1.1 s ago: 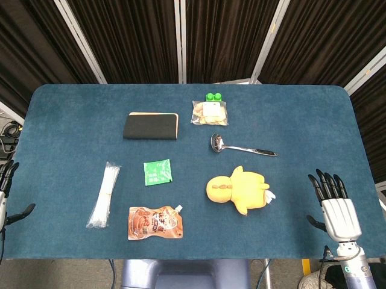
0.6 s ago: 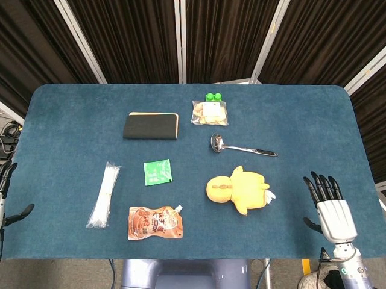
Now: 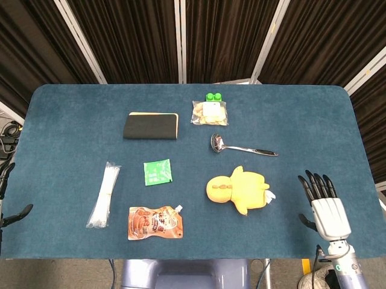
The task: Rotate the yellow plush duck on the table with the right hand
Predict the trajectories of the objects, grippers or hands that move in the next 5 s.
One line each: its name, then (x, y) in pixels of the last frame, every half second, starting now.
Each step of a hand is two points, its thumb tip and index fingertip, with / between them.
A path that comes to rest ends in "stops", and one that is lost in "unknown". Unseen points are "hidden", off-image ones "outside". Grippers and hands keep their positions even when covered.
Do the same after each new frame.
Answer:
right robot hand: (299, 214)/(299, 176) (278, 209)/(270, 170) (251, 210)/(245, 174) (243, 212)/(238, 176) (239, 212)/(235, 177) (240, 210)/(237, 175) (247, 207)/(243, 174) (235, 217)/(227, 184) (229, 223)/(219, 190) (238, 214)/(230, 181) (250, 207)/(243, 172)

